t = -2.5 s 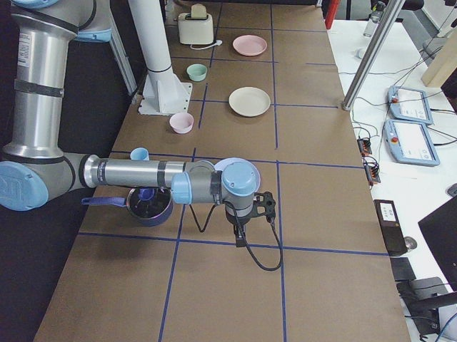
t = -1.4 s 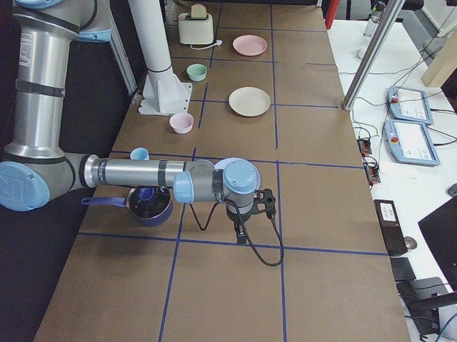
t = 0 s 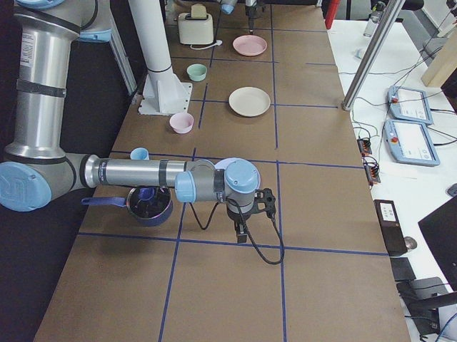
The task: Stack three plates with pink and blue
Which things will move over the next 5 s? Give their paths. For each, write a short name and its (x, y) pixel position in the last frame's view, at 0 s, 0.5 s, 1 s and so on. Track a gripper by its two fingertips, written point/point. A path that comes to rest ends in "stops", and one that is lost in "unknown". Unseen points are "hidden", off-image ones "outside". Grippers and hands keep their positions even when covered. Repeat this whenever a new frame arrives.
pink plate: (250, 45) (250, 45) (251, 46) (254, 53) (258, 62) (260, 72) (256, 84) (252, 95) (250, 100) stops
robot's left gripper: (251, 32)/(251, 36) (249, 35)/(249, 40) (250, 39)/(250, 40) (249, 41)/(250, 41) (257, 53)/(257, 53) (251, 79)/(251, 79) (247, 85)/(247, 85) (247, 79)/(248, 82) (257, 48)/(255, 53) (258, 15)/(255, 20) outside/(247, 3)

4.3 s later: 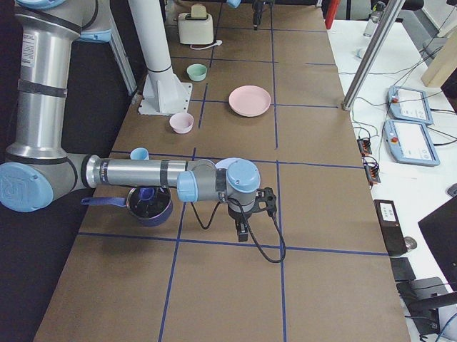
light blue plate: (236, 180) (236, 180) (236, 180) (236, 180) (236, 180) (236, 180) (236, 175) (241, 156) (254, 117) (252, 104) (250, 98)
robot's left gripper: (258, 27)/(255, 32) (253, 1)/(250, 6) outside/(245, 3) stops
robot's right gripper: (238, 212)/(241, 236) (239, 211)/(242, 235) (243, 200)/(243, 223) (241, 188)/(240, 207) (236, 192)/(236, 206) (234, 200)/(234, 202) (234, 188)/(234, 189) (248, 144)/(247, 145) (242, 113)/(242, 113) (244, 107)/(244, 108) (248, 107)/(246, 113)

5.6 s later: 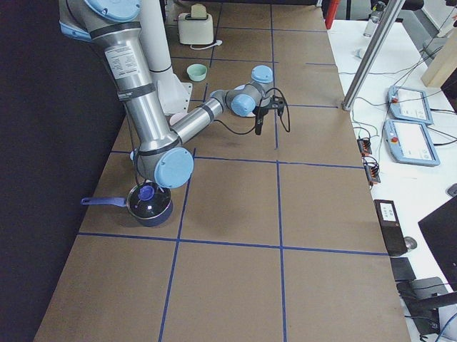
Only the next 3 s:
robot's right gripper: (260, 120)/(259, 135) (267, 165)/(270, 184) (243, 210)/(248, 234) (233, 218)/(237, 243) stops

